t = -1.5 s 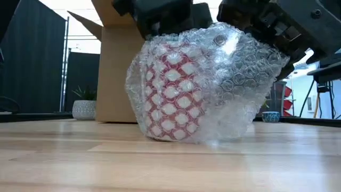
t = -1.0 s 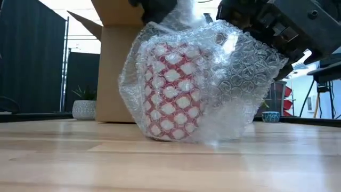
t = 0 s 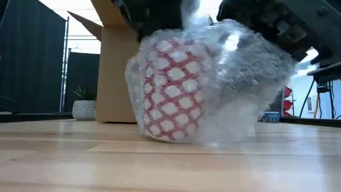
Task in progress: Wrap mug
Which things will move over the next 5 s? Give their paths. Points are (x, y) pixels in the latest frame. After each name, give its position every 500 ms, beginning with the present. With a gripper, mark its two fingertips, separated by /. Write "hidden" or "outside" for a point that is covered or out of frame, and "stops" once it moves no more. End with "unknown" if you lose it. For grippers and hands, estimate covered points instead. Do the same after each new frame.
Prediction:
red and white patterned mug: (177, 91) (176, 91) (175, 91) (174, 92) (174, 92) (173, 92) (171, 92) (167, 92) stops
clear bubble wrap: (205, 82) (203, 81) (201, 81) (199, 81) (200, 81) (199, 81) (194, 80) (189, 80) stops
left gripper: (165, 67)/(177, 64) (167, 70)/(179, 67) (168, 72)/(180, 70) (169, 74)/(181, 72) (169, 74)/(181, 72) (166, 73)/(183, 70) (155, 60)/(193, 53) (151, 60)/(192, 54) (150, 60)/(192, 54) (143, 62)/(176, 57) (134, 65)/(155, 60)
right gripper: (221, 92)/(231, 98) (218, 92)/(229, 98) (216, 92)/(226, 98) (214, 92)/(224, 98) (215, 92)/(225, 98) (213, 92)/(223, 99) (208, 92)/(219, 100) (203, 84)/(214, 97) (237, 36)/(258, 51) (232, 31)/(256, 45) (216, 39)/(239, 51)

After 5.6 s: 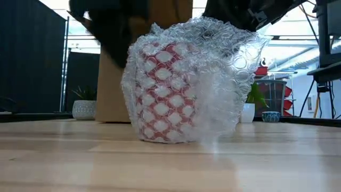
red and white patterned mug: (168, 92) (168, 92) (169, 92) (165, 91) (162, 90) (160, 90) (159, 91) hidden hidden hidden hidden
clear bubble wrap: (190, 80) (191, 80) (192, 80) (187, 77) (184, 75) (183, 75) (183, 76) hidden hidden hidden hidden
left gripper: (123, 68)/(131, 63) (120, 71)/(131, 67) (128, 55)/(139, 52) (131, 62)/(145, 57) (134, 66)/(149, 61) (135, 64)/(150, 60) (135, 63)/(150, 59) outside outside outside outside
right gripper: (196, 49)/(218, 59) (196, 49)/(218, 59) (196, 49)/(217, 58) (211, 34)/(243, 45) (221, 28)/(258, 40) (210, 55)/(232, 66) (204, 72)/(217, 82) outside outside (172, 15)/(183, 20) (166, 24)/(177, 28)

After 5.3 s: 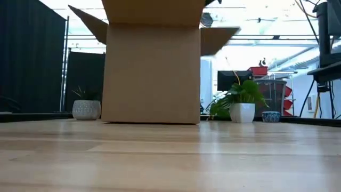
right gripper: (163, 29)/(173, 33) (159, 55)/(169, 58) (156, 78)/(167, 82) (156, 85)/(166, 89) (155, 83)/(176, 88) (157, 66)/(181, 71) (159, 44)/(185, 51) (162, 23)/(188, 30) outside outside (218, 13)/(250, 29)

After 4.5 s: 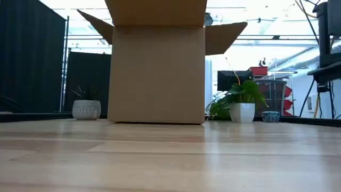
left gripper: outside (65, 1)/(36, 4) (61, 17)/(36, 24) (59, 25)/(36, 35) (58, 19)/(38, 33) (58, 12)/(39, 30) (59, 0)/(45, 11) (62, 15)/(52, 33) (66, 30)/(59, 55) (76, 39)/(66, 65) (85, 43)/(69, 67)
right gripper: outside (218, 13)/(250, 29) (221, 23)/(250, 47) (230, 32)/(256, 61) (249, 40)/(271, 68) (252, 35)/(273, 64) (262, 53)/(283, 80) (263, 54)/(285, 80) stops

